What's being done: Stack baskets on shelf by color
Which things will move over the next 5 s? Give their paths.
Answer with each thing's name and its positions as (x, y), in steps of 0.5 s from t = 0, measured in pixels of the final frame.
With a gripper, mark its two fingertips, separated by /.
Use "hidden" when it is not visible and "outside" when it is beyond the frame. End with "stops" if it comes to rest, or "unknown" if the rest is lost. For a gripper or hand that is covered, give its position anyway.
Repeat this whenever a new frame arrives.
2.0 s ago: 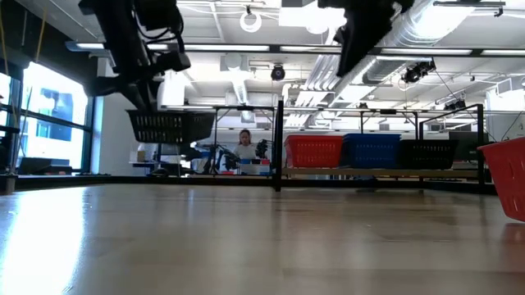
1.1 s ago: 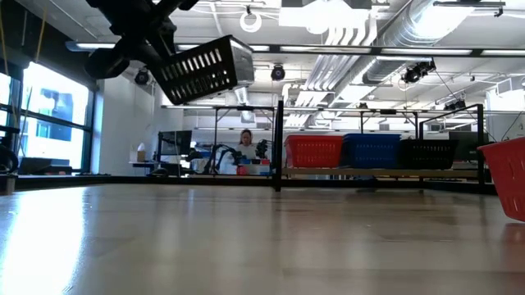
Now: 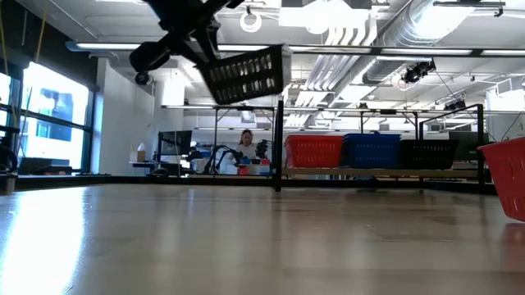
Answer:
black plastic basket: (245, 75) (256, 64) (267, 62) (281, 59) (296, 60) (318, 71) (352, 70) (385, 69) (405, 79) (411, 103) (413, 114)
robot's left gripper: (222, 81)/(223, 81) (235, 70)/(235, 70) (244, 64)/(244, 64) (260, 52)/(260, 52) (258, 55)/(264, 49) (255, 66)/(269, 51) (261, 67)/(272, 53) (260, 70)/(271, 57) (258, 75)/(269, 62) stops
robot's right gripper: outside (263, 27)/(262, 33) (276, 49)/(275, 54) (289, 67)/(289, 69) (295, 66)/(295, 66) (319, 65)/(319, 65) (355, 53)/(355, 53) (395, 64)/(395, 64) (416, 81)/(416, 81) (434, 106)/(434, 106) (434, 118)/(434, 118)

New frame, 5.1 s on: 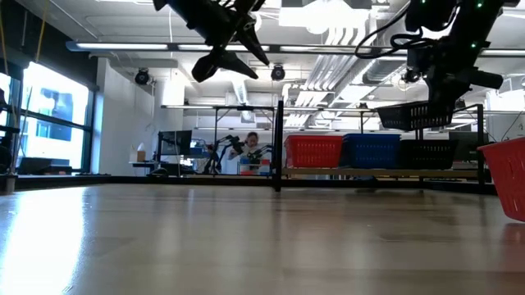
black plastic basket: (413, 116) (412, 119) (412, 122) (412, 124) (413, 125) (414, 127) (414, 131) (422, 142) (428, 152) stops
robot's left gripper: (257, 77)/(267, 66) (257, 78)/(266, 66) (257, 78)/(266, 66) (257, 78)/(266, 66) (257, 78)/(266, 66) (257, 78)/(266, 66) (257, 78)/(266, 66) (257, 78)/(266, 66) (257, 78)/(266, 66) (252, 83)/(261, 71) (221, 99)/(229, 90)
robot's right gripper: (431, 117)/(431, 117) (429, 120)/(429, 120) (428, 125)/(428, 125) (427, 125)/(427, 125) (429, 125)/(429, 125) (430, 127)/(430, 127) (429, 129)/(428, 129) (431, 129)/(427, 128) (440, 120)/(436, 119) (438, 90)/(437, 93) (437, 35)/(437, 45)

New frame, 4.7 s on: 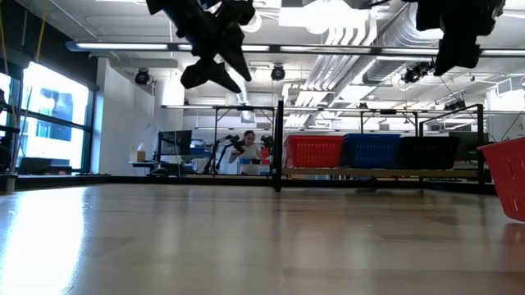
red plastic basket: (517, 178) (517, 178) (517, 178) (517, 178) (517, 178) (517, 178) (517, 178) hidden (504, 144) (413, 85) (346, 57)
robot's left gripper: (240, 91)/(249, 80) (215, 101)/(222, 93) (213, 101)/(220, 93) (213, 101)/(220, 94) (213, 101)/(219, 94) (211, 103)/(218, 95) (210, 104)/(217, 96) (210, 104)/(216, 96) (210, 105)/(216, 98) (209, 109)/(216, 102) (209, 109)/(216, 103)
robot's right gripper: (438, 68)/(438, 74) (442, 18)/(443, 31) outside outside outside outside outside outside outside (433, 15)/(433, 15) (348, 34)/(348, 34)

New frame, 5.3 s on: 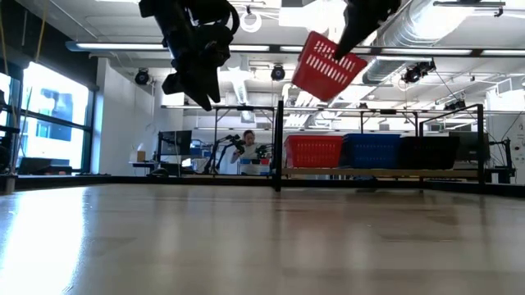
red plastic basket: (328, 67) (325, 87) (321, 106) (317, 125) (316, 129) (314, 140) (315, 148) stops
robot's left gripper: (209, 109)/(216, 103) (208, 110)/(217, 103) (209, 109)/(217, 103) (209, 109)/(217, 103) (209, 110)/(217, 103) (209, 109)/(217, 103) (210, 92)/(217, 83) (197, 45)/(199, 31) (156, 38)/(150, 20) (124, 23)/(109, 1) (112, 39)/(95, 19)
robot's right gripper: (337, 58)/(337, 58) (329, 79)/(329, 79) (324, 108)/(324, 108) (324, 121)/(324, 121) (324, 121)/(323, 120) (330, 122)/(329, 121) (321, 101)/(321, 102) (298, 78)/(300, 82) (268, 1)/(271, 10) outside outside

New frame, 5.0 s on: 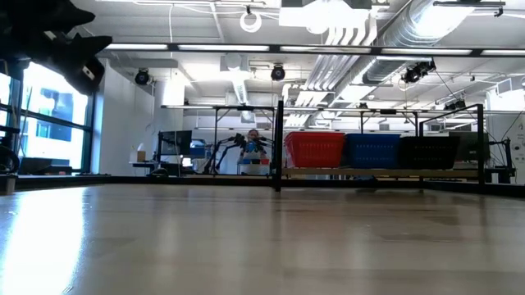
robot's left gripper: (112, 39)/(95, 19) (114, 60)/(99, 43) (118, 63)/(105, 47) stops
robot's right gripper: outside outside outside/(432, 5) (421, 39)/(418, 47) (419, 64)/(415, 73) (421, 70)/(417, 78) stops

